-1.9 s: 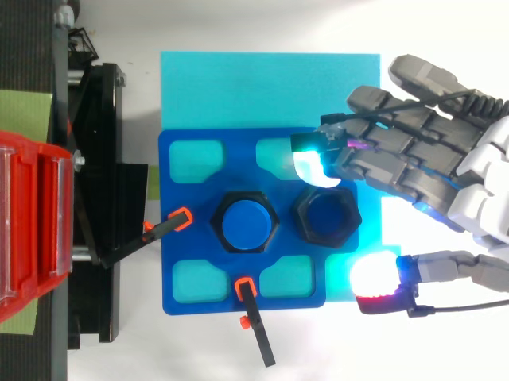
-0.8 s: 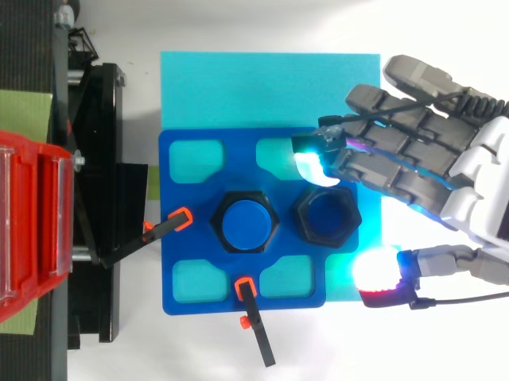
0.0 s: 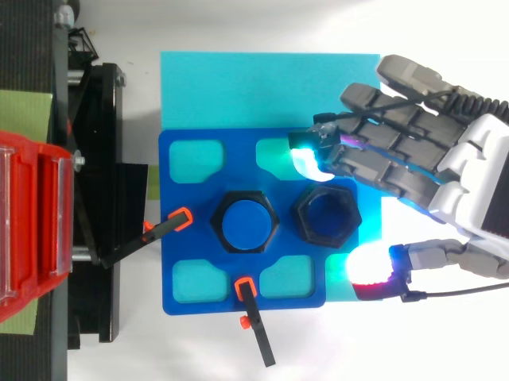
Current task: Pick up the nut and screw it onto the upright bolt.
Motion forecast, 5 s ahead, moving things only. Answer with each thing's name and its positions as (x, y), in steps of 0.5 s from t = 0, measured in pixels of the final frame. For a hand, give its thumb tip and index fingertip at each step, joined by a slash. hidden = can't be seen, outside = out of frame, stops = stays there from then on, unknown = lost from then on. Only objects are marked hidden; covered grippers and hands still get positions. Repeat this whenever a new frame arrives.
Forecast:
five-fingered robot hand: (363, 261)/(310, 164) (382, 262)/(325, 153) (390, 232)/(358, 104) (391, 224)/(374, 86) (380, 249)/(367, 115) (369, 275)/(360, 144) (358, 275)/(352, 154) (348, 276)/(343, 162) (343, 276)/(335, 164) (338, 277)/(331, 168) (339, 273)/(336, 173)

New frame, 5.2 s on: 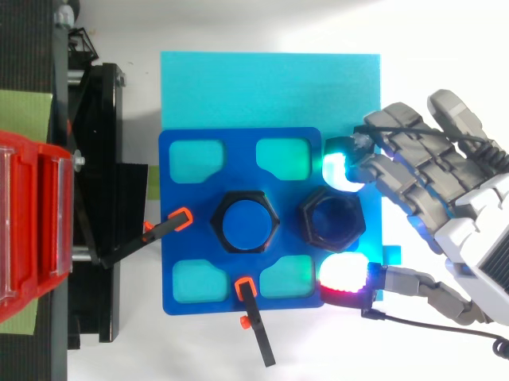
black hex nut: (332, 219) (329, 229) (346, 232) (399, 195) (333, 210) (267, 224) (245, 226) (252, 220) (244, 225) (245, 225) (249, 224)
five-fingered robot hand: (340, 269)/(340, 175) (338, 279)/(341, 186) (358, 284)/(353, 187) (420, 254)/(404, 139) (361, 267)/(330, 151) (302, 280)/(257, 164) (282, 280)/(232, 167) (287, 272)/(240, 165) (279, 274)/(232, 169) (279, 274)/(233, 170) (283, 274)/(239, 170)

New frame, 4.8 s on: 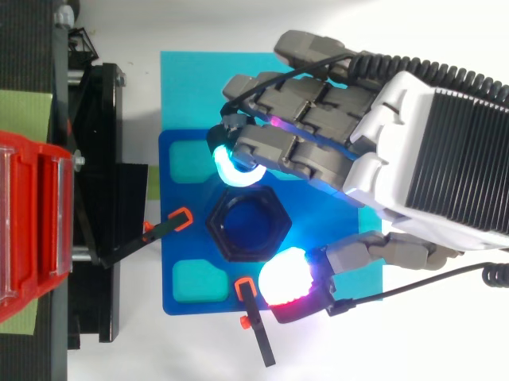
five-fingered robot hand: (282, 273)/(239, 169) (283, 275)/(239, 172) (282, 277)/(239, 175) (281, 278)/(240, 173) (281, 278)/(229, 169) (280, 279)/(219, 167) (277, 285)/(214, 171) (274, 292)/(208, 175) (271, 297)/(205, 180) (270, 299)/(213, 189) (274, 279)/(231, 181)

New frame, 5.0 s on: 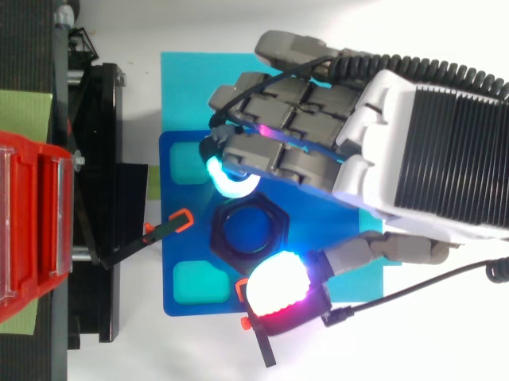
five-fingered robot hand: (274, 279)/(231, 181) (289, 236)/(266, 152) (282, 235)/(216, 125) (278, 269)/(198, 152) (275, 316)/(192, 199) (275, 333)/(194, 219) (278, 312)/(204, 204) (286, 264)/(237, 172) (290, 236)/(248, 154) (287, 247)/(231, 161) (282, 266)/(209, 174)

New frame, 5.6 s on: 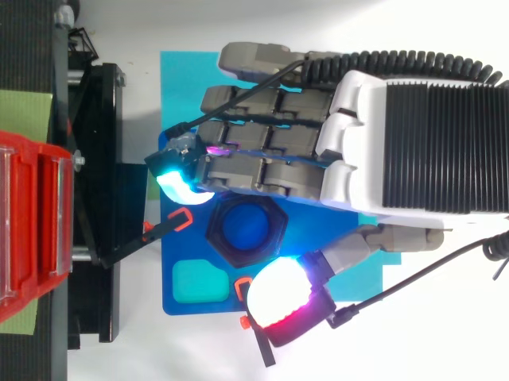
five-fingered robot hand: (275, 288)/(182, 189) (278, 290)/(194, 193) (287, 299)/(203, 192) (289, 285)/(223, 183) (294, 254)/(226, 154) (298, 223)/(228, 125) (295, 218)/(214, 116) (277, 277)/(188, 171) (279, 299)/(192, 195) (282, 299)/(198, 198) (285, 280)/(215, 183)

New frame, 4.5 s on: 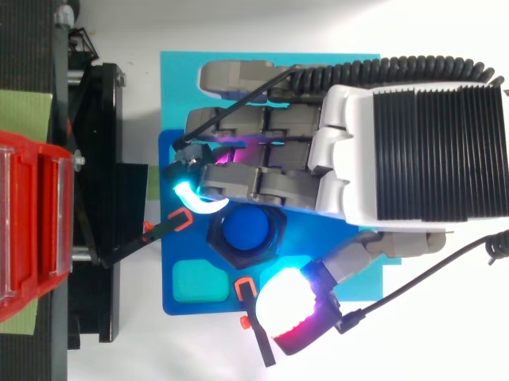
five-fingered robot hand: (282, 299)/(199, 198) (285, 278)/(216, 182) (294, 241)/(244, 154) (297, 208)/(235, 117) (287, 233)/(198, 127) (278, 306)/(183, 199) (271, 318)/(182, 218) (271, 301)/(196, 210) (275, 264)/(228, 183) (281, 234)/(252, 166) (279, 226)/(217, 142)

